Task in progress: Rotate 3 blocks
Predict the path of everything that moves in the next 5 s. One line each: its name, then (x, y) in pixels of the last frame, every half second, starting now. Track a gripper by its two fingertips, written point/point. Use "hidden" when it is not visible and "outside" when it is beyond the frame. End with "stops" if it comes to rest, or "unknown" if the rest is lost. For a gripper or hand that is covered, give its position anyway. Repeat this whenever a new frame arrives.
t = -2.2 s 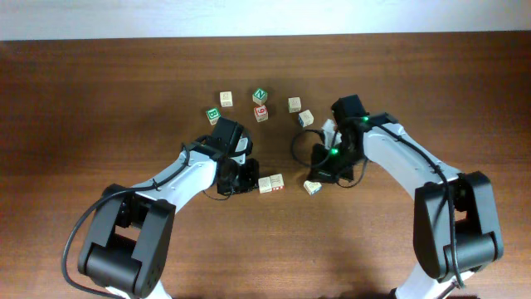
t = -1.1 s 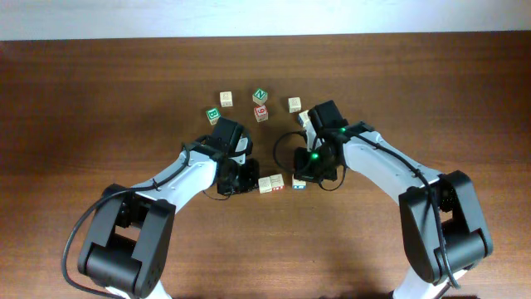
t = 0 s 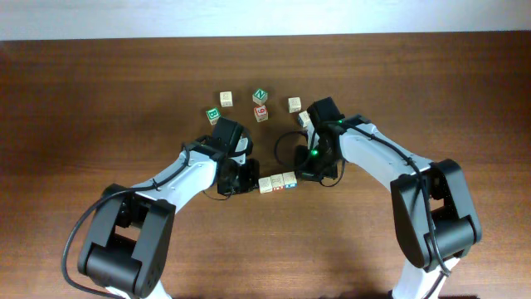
wooden block with green markings: (265, 185) (263, 186) (260, 187) (259, 187) (255, 187) (250, 187) (246, 187) (248, 189) (254, 191) stops
wooden block with red markings: (277, 182) (275, 182) (272, 184) (270, 184) (266, 184) (262, 183) (255, 182) (252, 184) (254, 186) stops
wooden block with blue markings: (290, 179) (287, 180) (284, 183) (283, 183) (279, 182) (274, 180) (265, 178) (257, 178) stops
robot's left gripper: (258, 187)/(258, 187) (255, 188)/(255, 188) (253, 188)/(253, 188) (252, 188)/(252, 188) (249, 188)/(249, 188) (244, 187)/(244, 187) (239, 187)/(239, 187) (246, 188)/(246, 188) (243, 182)/(243, 182) (188, 119)/(188, 119) (105, 105)/(163, 94)
robot's right gripper: (297, 177)/(297, 177) (295, 179)/(295, 179) (293, 181)/(293, 181) (291, 183)/(291, 183) (288, 184)/(288, 184) (281, 181)/(281, 181) (271, 177)/(271, 177) (250, 181)/(250, 181) (254, 179)/(254, 179) (292, 122)/(297, 122) (380, 138)/(437, 133)

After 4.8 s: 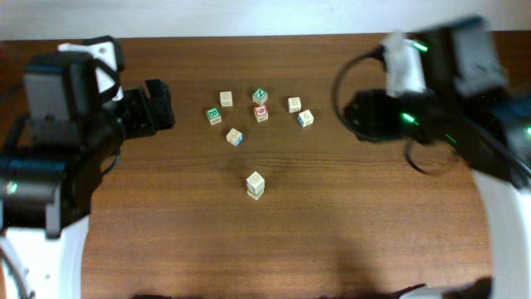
robot's left gripper: (113, 101)/(168, 91) (103, 109)/(161, 99) (108, 151)/(165, 140) (109, 165)/(165, 154) (109, 165)/(165, 154) (109, 165)/(165, 154) (103, 149)/(160, 137) (116, 169)/(166, 167) (128, 188)/(175, 188) stops
robot's right gripper: (347, 113)/(378, 109) (403, 159)/(463, 152) (417, 128)/(480, 120) (382, 176)/(431, 168) (370, 185)/(412, 179) stops

